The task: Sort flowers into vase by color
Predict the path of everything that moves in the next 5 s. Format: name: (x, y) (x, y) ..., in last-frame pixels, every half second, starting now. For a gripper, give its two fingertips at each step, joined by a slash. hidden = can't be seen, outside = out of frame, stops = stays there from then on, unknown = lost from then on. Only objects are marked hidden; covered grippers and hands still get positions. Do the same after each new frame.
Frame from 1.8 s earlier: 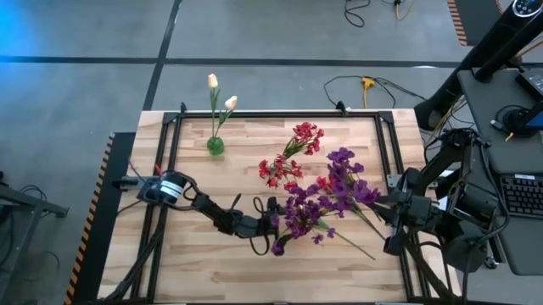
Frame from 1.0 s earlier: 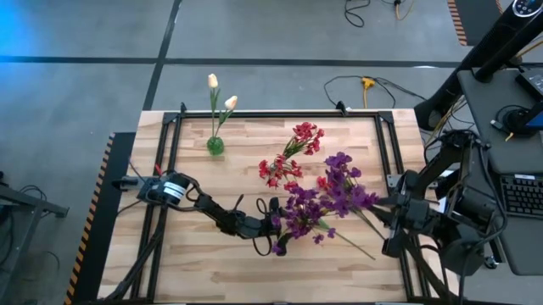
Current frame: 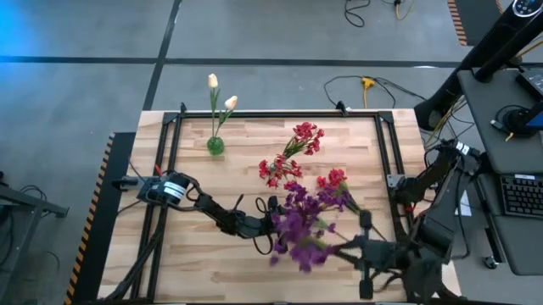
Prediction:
purple flower bunch: (307, 241) (307, 253) (352, 259) (355, 252) (332, 247) (321, 240) (315, 236) (310, 233) (305, 227) (300, 220) (295, 214)
purple flower bunch: (301, 212) (301, 210) (301, 209) (300, 209) (300, 208) (300, 207) (300, 206) (299, 205) (298, 202) (298, 198) (297, 193)
robot's right gripper: (329, 249)/(329, 248) (313, 255)/(313, 255) (345, 257)/(344, 256) (341, 245)/(341, 244) (318, 242)/(318, 242) (310, 231)/(310, 230) (306, 230)/(306, 230) (304, 228)/(304, 227) (301, 228)/(301, 227) (299, 219)/(299, 218) (296, 218)/(296, 217)

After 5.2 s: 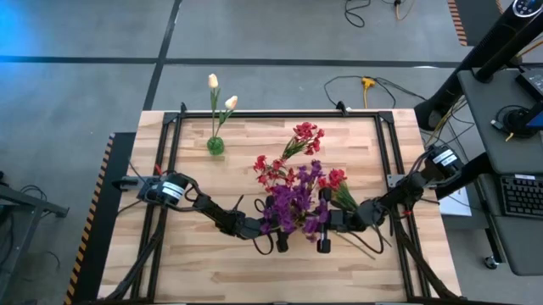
robot's right gripper: (296, 219)/(296, 218) (295, 221)/(295, 219) (297, 226)/(298, 215) (303, 227)/(305, 215) (308, 225)/(309, 215) (301, 225)/(302, 218) (303, 222)/(303, 221) (302, 220)/(302, 220) (303, 225)/(304, 218) (299, 223)/(300, 214) (299, 218)/(300, 217)

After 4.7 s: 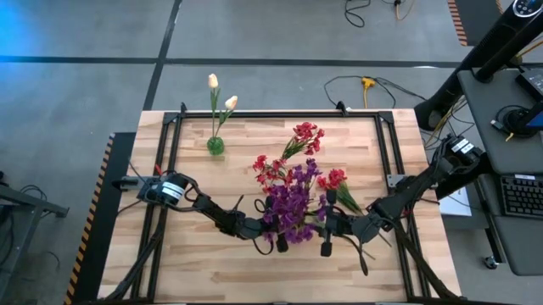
robot's right gripper: (299, 221)/(300, 215) (300, 217)/(300, 217) (300, 217)/(300, 217) (301, 219)/(301, 216) (298, 224)/(300, 212) (298, 218)/(298, 213) (298, 215)/(298, 215) (298, 215)/(298, 215) (299, 216)/(299, 215) (299, 217)/(300, 212) (307, 218)/(308, 208)

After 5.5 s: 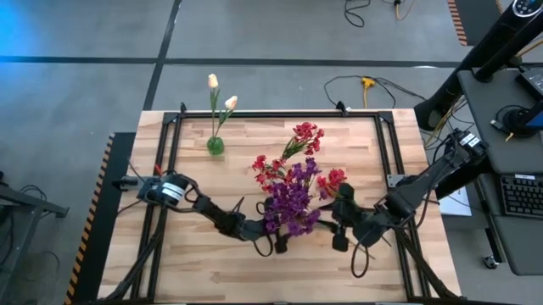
purple flower bunch: (292, 211) (292, 211) (293, 211) (293, 211) (294, 208) (297, 200) (298, 196) stops
purple flower bunch: (294, 190) (294, 190) (294, 190) (294, 190) (294, 188) (294, 180) stops
robot's left gripper: (296, 210)/(302, 228) (281, 207)/(286, 225) (278, 225)/(278, 232) (286, 231)/(286, 231) (296, 228)/(296, 228) (300, 217)/(300, 217) (302, 224)/(302, 224) (290, 230)/(290, 230) (258, 232)/(258, 232) (249, 230)/(249, 230) (244, 209)/(244, 209)
robot's right gripper: (316, 220)/(317, 210) (320, 218)/(322, 208) (321, 217)/(323, 208) (339, 225)/(342, 217) (340, 224)/(342, 217) (339, 222)/(341, 216) (340, 222)/(343, 214) (336, 227)/(340, 218) (333, 229)/(337, 220) (333, 227)/(336, 221) (334, 224)/(334, 224)

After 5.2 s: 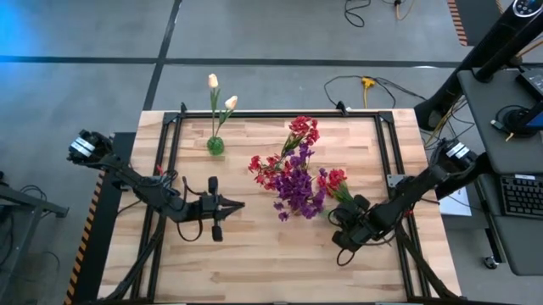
peach tulip: (331, 223) (337, 197) (344, 158) (346, 165) (330, 231) (295, 254) (284, 258) (279, 257) (273, 254) (258, 230) (222, 159)
robot's left gripper: (245, 205)/(245, 205) (246, 203)/(246, 209) (246, 195)/(248, 209) (250, 204)/(250, 221) (258, 206)/(258, 228) (280, 228)/(278, 251) (293, 245)/(289, 270) (296, 256)/(295, 265) (296, 258)/(296, 259) (274, 232)/(274, 232) (226, 158)/(226, 158)
robot's right gripper: (337, 220)/(337, 220) (339, 207)/(340, 207) (347, 166)/(347, 166) (349, 163)/(349, 163) (327, 231)/(327, 231) (304, 253)/(304, 253) (297, 254)/(296, 254) (293, 247)/(293, 247) (293, 250)/(292, 242) (315, 237)/(313, 221) (323, 231)/(321, 216)

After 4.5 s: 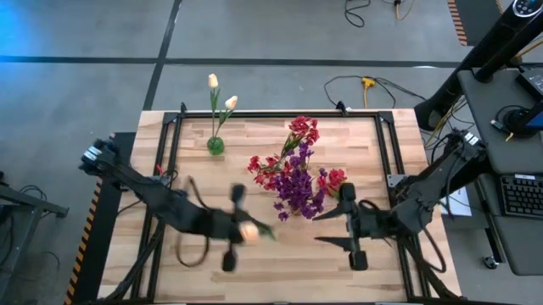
peach tulip: (258, 230) (222, 159) (214, 139) (205, 123) (202, 115) (203, 114) (203, 114) (201, 112) (190, 108) stops
robot's left gripper: (274, 232)/(274, 232) (226, 158)/(226, 158) (227, 141)/(227, 141) (212, 117)/(212, 117) (208, 109)/(208, 109) (209, 110)/(209, 110) (209, 111)/(210, 111) (207, 108)/(207, 108) (197, 104)/(197, 104) stops
robot's right gripper: (315, 237)/(313, 221) (323, 231)/(321, 216) (323, 232)/(321, 217) (322, 230)/(321, 215) (317, 217)/(317, 203) (316, 216)/(317, 202) (316, 216)/(317, 202) (316, 216)/(317, 202) (316, 213)/(317, 199) (316, 210)/(317, 196) (316, 208)/(318, 195)

